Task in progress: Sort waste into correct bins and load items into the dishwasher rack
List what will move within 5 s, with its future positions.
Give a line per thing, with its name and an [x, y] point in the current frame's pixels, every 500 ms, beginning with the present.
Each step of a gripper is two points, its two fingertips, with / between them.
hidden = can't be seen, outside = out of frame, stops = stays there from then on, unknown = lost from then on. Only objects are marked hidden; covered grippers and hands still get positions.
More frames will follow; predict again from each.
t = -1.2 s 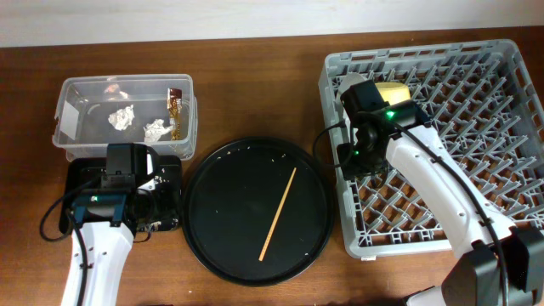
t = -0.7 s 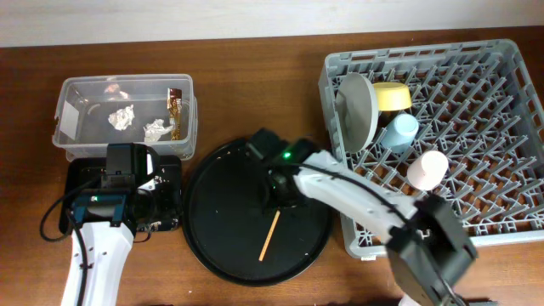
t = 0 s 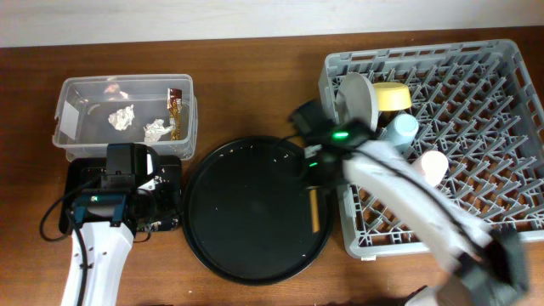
wooden chopstick: [312, 184] [352, 183] stops
robot's left gripper: [143, 212]/[177, 202] [142, 213]/[178, 202] [158, 221]/[201, 215] [136, 219]/[186, 220] [136, 219]/[186, 220] [136, 219]/[187, 220] [136, 219]/[187, 220] [136, 219]/[187, 220] [149, 205]/[195, 206] [149, 195]/[197, 203] [151, 191]/[198, 196]
robot's right gripper: [313, 181]/[314, 181] [357, 171]/[375, 169] [358, 164]/[397, 160] [368, 208]/[412, 200] [370, 204]/[415, 197] [388, 183]/[434, 181] [380, 185]/[424, 183] stops

